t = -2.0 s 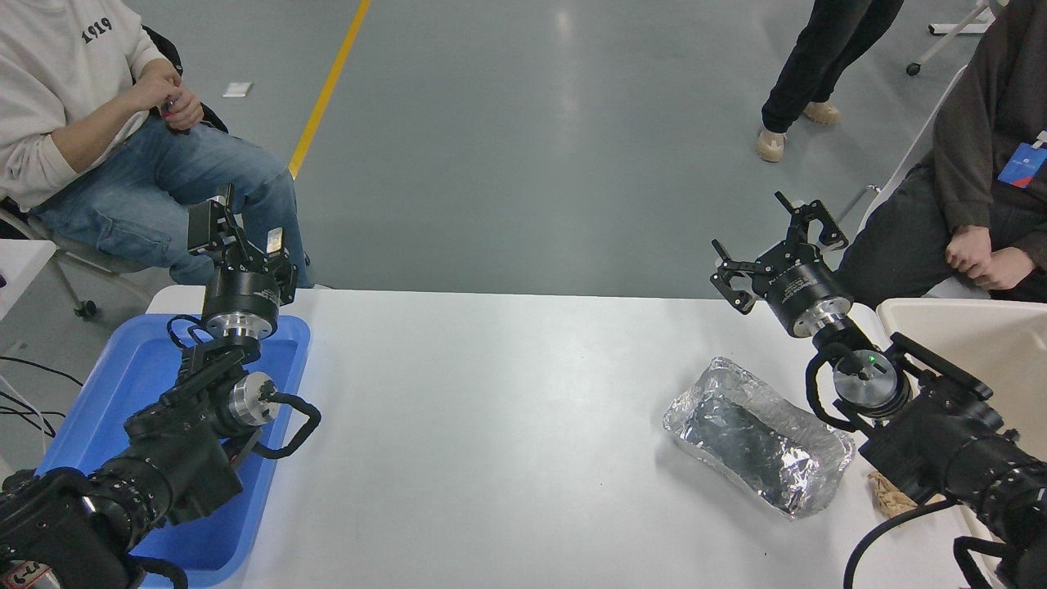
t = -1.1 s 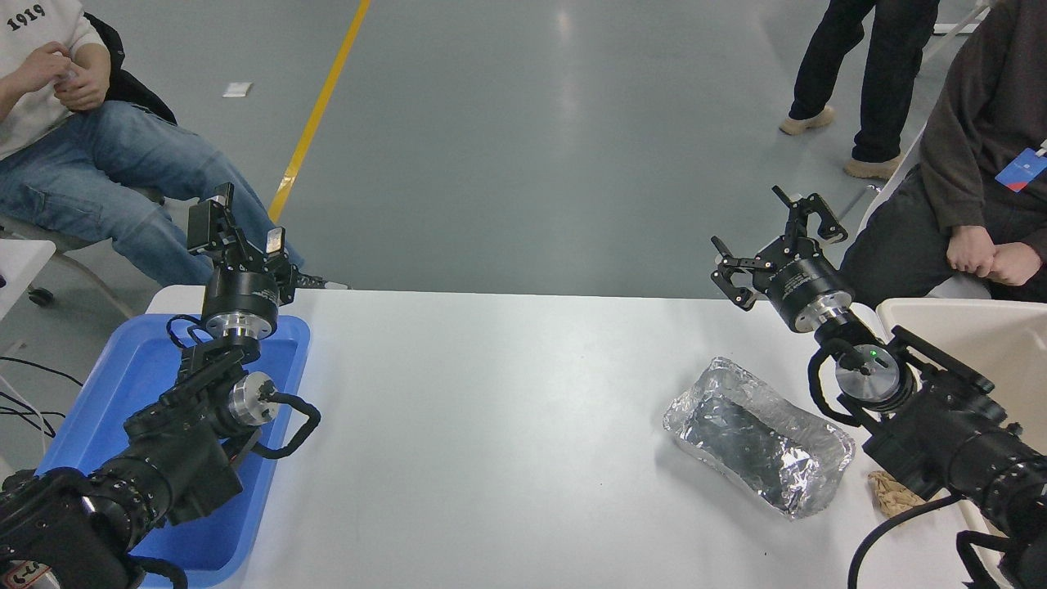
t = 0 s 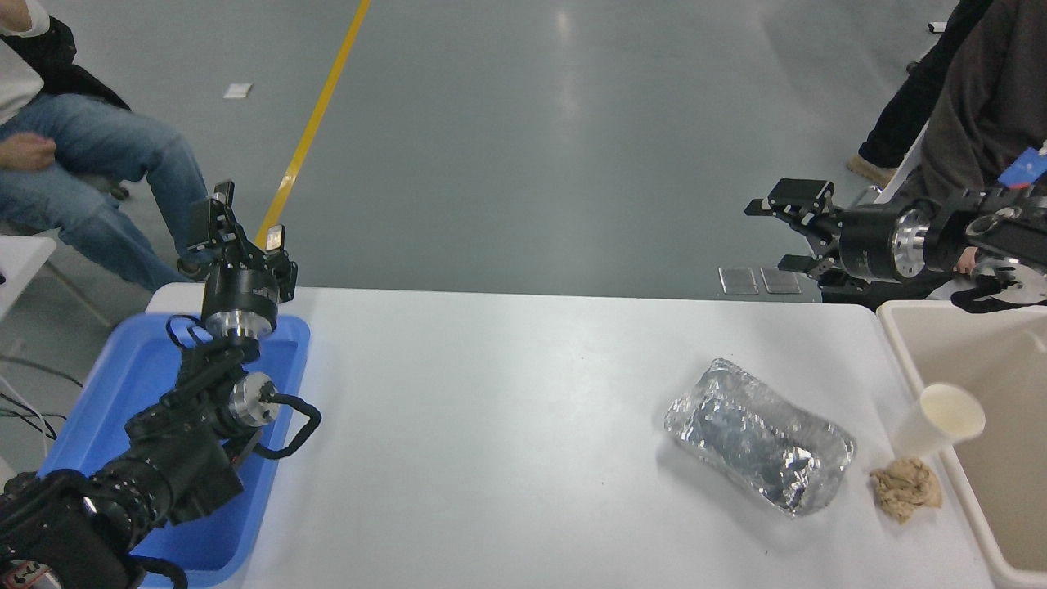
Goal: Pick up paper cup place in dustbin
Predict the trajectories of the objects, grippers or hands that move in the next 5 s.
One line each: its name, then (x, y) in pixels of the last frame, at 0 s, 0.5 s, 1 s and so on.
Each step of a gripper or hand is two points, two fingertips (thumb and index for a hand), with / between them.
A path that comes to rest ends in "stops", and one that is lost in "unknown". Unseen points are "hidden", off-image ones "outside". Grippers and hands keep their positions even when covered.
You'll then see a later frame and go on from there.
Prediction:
white-sweatshirt person's left hand: (51, 142)/(52, 155) (49, 144)/(51, 157) (35, 150)/(43, 162) stops
white-sweatshirt person's right hand: outside outside outside outside outside (13, 5)/(2, 16) (59, 59)/(74, 76) (69, 86)/(92, 104) stops
robot's right gripper: (750, 206)/(776, 258) (788, 300)/(858, 309) (801, 343)/(888, 334) (745, 350)/(837, 346) (742, 356)/(832, 345) (912, 362)/(998, 339) (967, 369)/outside (970, 404)/outside (938, 420)/(1009, 418) (953, 417)/(953, 417) (945, 408)/(945, 408)

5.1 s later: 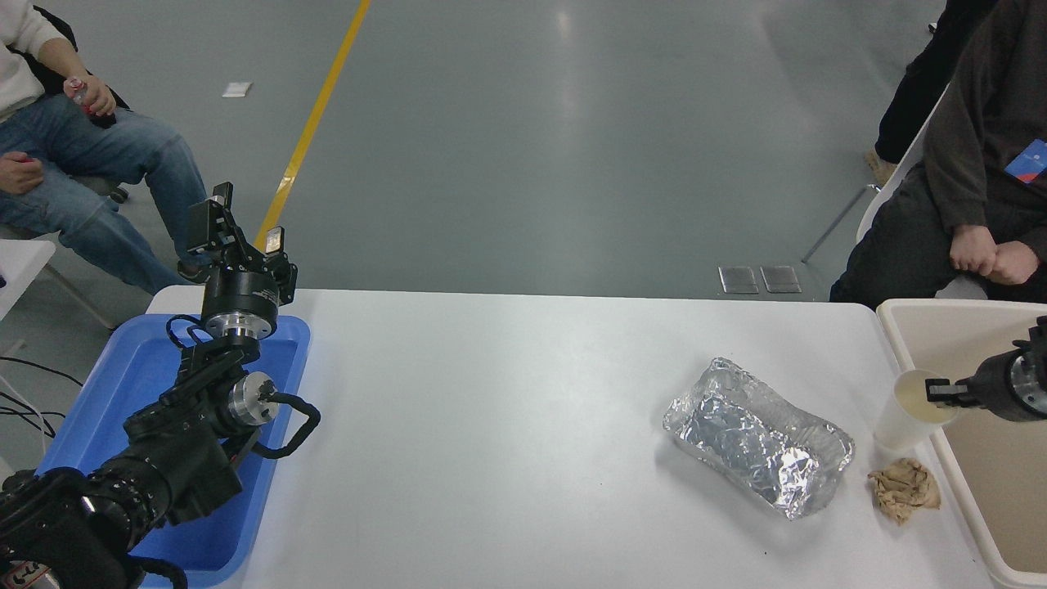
white paper cup: (916, 411) (902, 341) (953, 267) (1002, 250) (1031, 260) hidden (1019, 399) hidden hidden hidden hidden
white-sweatshirt person's right hand: (69, 88)/(85, 103) (93, 67)/(103, 76) (100, 78)/(124, 93) (100, 82)/(128, 92) outside outside outside outside outside outside outside
dark-sweatshirt person's right hand: (998, 260)/(991, 276) (996, 257)/(991, 272) (996, 279)/(985, 292) outside (1002, 260)/(994, 276) (1020, 242)/(1017, 257) (1005, 237)/(1001, 251) (1005, 238)/(1000, 253) (1003, 239)/(998, 253) (1005, 240)/(1000, 256) outside
robot's right gripper: (947, 401)/(947, 401) (936, 320)/(936, 320) (988, 248)/(988, 248) (1037, 214)/(1037, 214) outside outside outside (1020, 405)/(1021, 405) (984, 407)/outside (951, 337)/(1028, 334) (848, 293)/(914, 292)

